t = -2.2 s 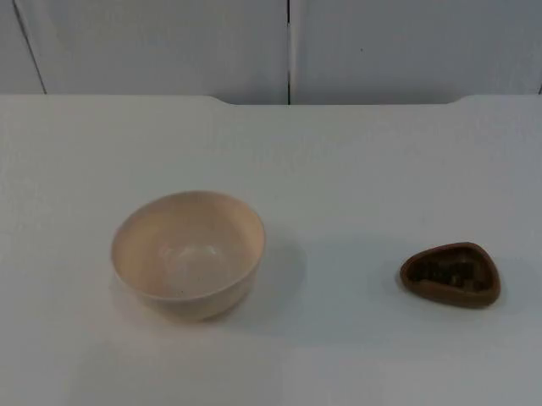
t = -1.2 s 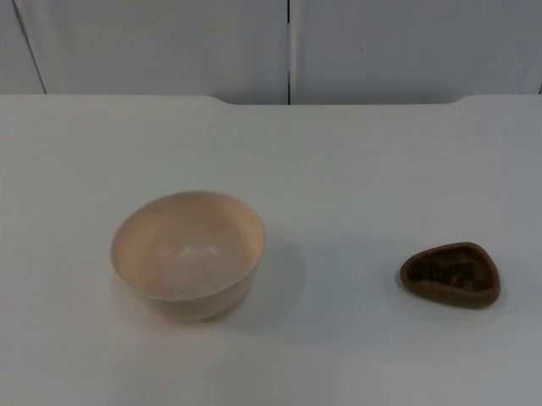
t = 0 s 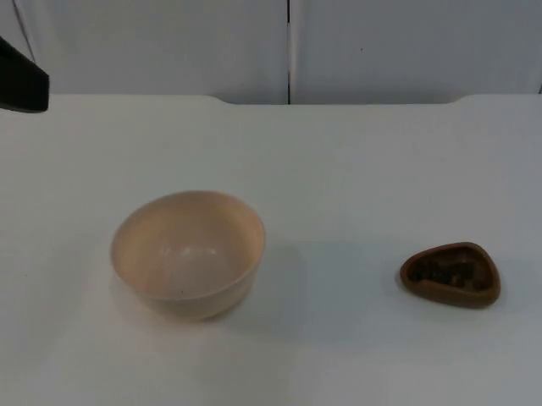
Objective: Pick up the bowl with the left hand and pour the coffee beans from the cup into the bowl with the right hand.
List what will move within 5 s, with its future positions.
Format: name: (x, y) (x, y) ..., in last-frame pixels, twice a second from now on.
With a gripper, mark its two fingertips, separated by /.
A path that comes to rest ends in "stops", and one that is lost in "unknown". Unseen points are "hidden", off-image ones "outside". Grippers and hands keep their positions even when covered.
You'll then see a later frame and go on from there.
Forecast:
pale pink bowl: (188, 255) (188, 255) (188, 255) (188, 255) (188, 255) (188, 255) (188, 255) (189, 251) (196, 231) (214, 203) (263, 241)
robot's left gripper: outside/(17, 105) outside/(73, 126) (61, 158)/(140, 138) (91, 189)/(162, 171) (64, 236)/(133, 215) (68, 263)/(139, 248) (82, 271)/(153, 253) (115, 263)/(143, 252) (137, 258)/(138, 258) (156, 223)/(157, 223) (194, 235)/(194, 235)

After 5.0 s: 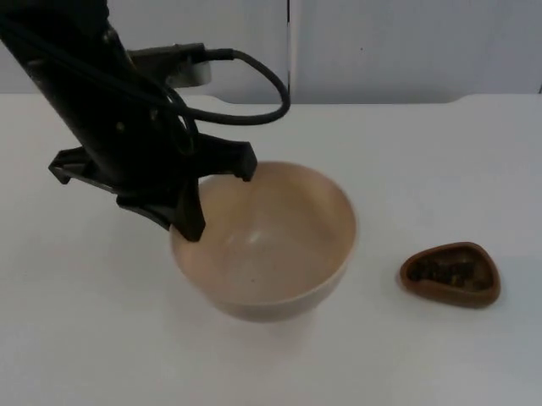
pale pink bowl: (263, 241) (248, 240) (232, 239) stops
robot's left gripper: (194, 235)/(194, 235) (199, 248)/(199, 248) (160, 240)/(161, 240) stops
robot's right gripper: outside outside outside outside outside outside outside outside (471, 246)/outside (463, 262)/(531, 259) (471, 274)/(506, 273)

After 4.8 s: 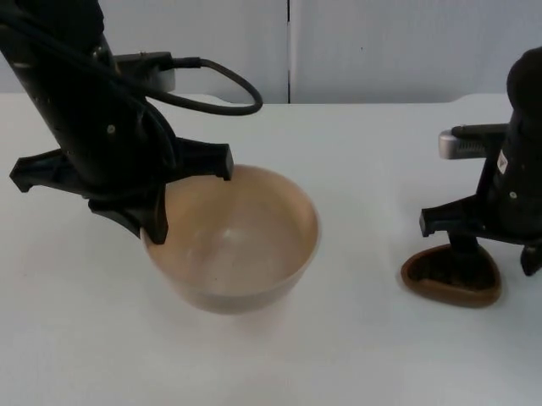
brown triangular cup: (452, 275) (454, 271) (458, 252) (505, 198) (533, 177) (494, 156) (419, 121) (353, 105) (331, 99) (341, 73) (334, 56)
coffee beans: (448, 273) (451, 270) (456, 253) (502, 200) (530, 178) (491, 159) (416, 126) (350, 110) (326, 105) (334, 80) (325, 64)
robot's right gripper: (464, 275)/(519, 273) (481, 273)/(491, 272) (483, 253)/(493, 253) (523, 201)/(535, 200) outside outside (540, 122)/outside (338, 99)/(348, 94) (343, 96)/(353, 91) (386, 77)/(396, 70) (366, 60)/(375, 51)

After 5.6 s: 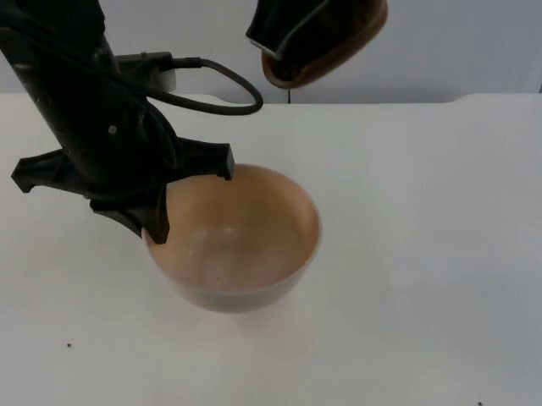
brown triangular cup: (325, 36) (329, 32) (332, 26) (301, 7) (296, 3) (290, 0) hidden hidden hidden hidden hidden
coffee beans: (314, 46) (318, 41) (320, 36) (289, 17) (287, 8) (249, 264) (248, 266) (247, 268) (243, 270) (235, 271) (234, 271)

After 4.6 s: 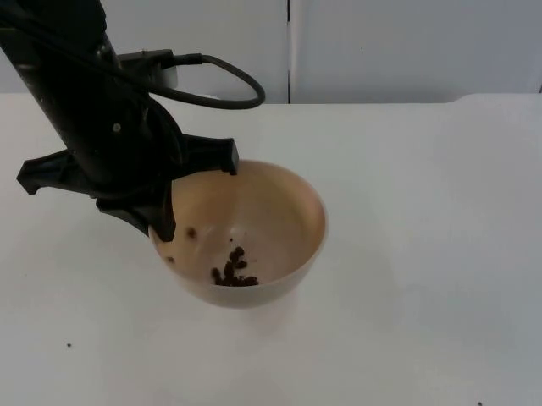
pale pink bowl: (238, 233) (239, 233) (239, 233) (239, 233) (239, 233) (237, 229) (234, 221) (216, 219) (184, 240) (183, 249) (183, 249)
brown triangular cup: hidden hidden (282, 1) (305, 8) (344, 31) (371, 41) (392, 43) (415, 61) (428, 154) (425, 240) (423, 276)
coffee beans: (233, 271) (235, 271) (235, 271) (235, 271) (235, 271) (233, 267) (231, 260) (214, 257) (184, 274) (186, 282) (187, 282)
robot's left gripper: (169, 237)/(170, 236) (169, 237)/(170, 237) (169, 237)/(170, 237) (169, 237)/(170, 237) (169, 237)/(170, 237) (169, 237)/(170, 237) (165, 236)/(166, 236) (155, 219)/(156, 219) (120, 248)/(121, 248) (123, 260)/(124, 260) (124, 258)/(125, 258)
robot's right gripper: outside outside outside outside outside (384, 33)/(394, 26) (418, 44)/(428, 39) (439, 36)/(450, 32) (446, 156)/(456, 153) (450, 239)/(460, 237) (443, 270)/(452, 267)

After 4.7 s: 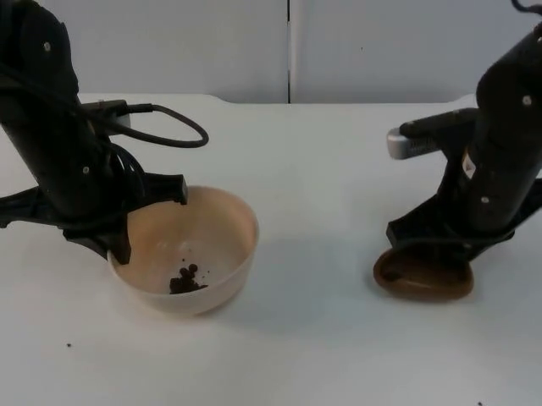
robot's left gripper: (124, 259)/(124, 259) (123, 258)/(124, 258) (96, 258)/(152, 252) (85, 205)/(155, 196) (68, 126)/(143, 115) (28, 30)/(113, 12) outside outside outside outside outside
robot's right gripper: (445, 258)/(455, 255) (443, 270)/(452, 268) (421, 271)/(465, 259) (433, 186)/(490, 173) (468, 99)/(533, 91) outside outside outside outside outside outside

